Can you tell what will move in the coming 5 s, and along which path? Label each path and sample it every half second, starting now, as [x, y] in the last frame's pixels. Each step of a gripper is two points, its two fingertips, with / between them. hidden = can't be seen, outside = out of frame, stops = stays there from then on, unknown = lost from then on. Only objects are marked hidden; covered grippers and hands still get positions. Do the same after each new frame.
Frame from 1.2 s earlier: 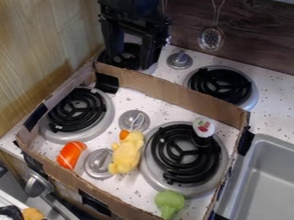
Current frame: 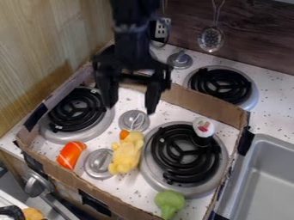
yellow plush duck: [126, 152] [126, 152] [126, 152] [126, 152] [127, 153] [132, 138] [134, 113] [131, 85] [127, 69] [119, 72] [107, 84]
black robot gripper: [109, 107]/[150, 114] [113, 127]/[153, 134] [117, 147]/[157, 155] [111, 152]/[148, 164] [113, 154]/[144, 165] [125, 138]/[144, 145] [130, 111]/[142, 116] [126, 83]/[137, 88] [122, 66]/[131, 71] [114, 70]/[123, 75] [103, 82]/[111, 86]

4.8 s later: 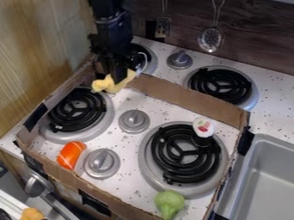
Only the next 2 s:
yellow plush duck: [113, 81] [100, 86] [96, 89] [100, 91] [104, 89]
black robot gripper: [109, 79]/[117, 84] [96, 85]/[103, 89] [92, 87]/[99, 91] [86, 87]/[109, 95] [87, 74]/[112, 85]

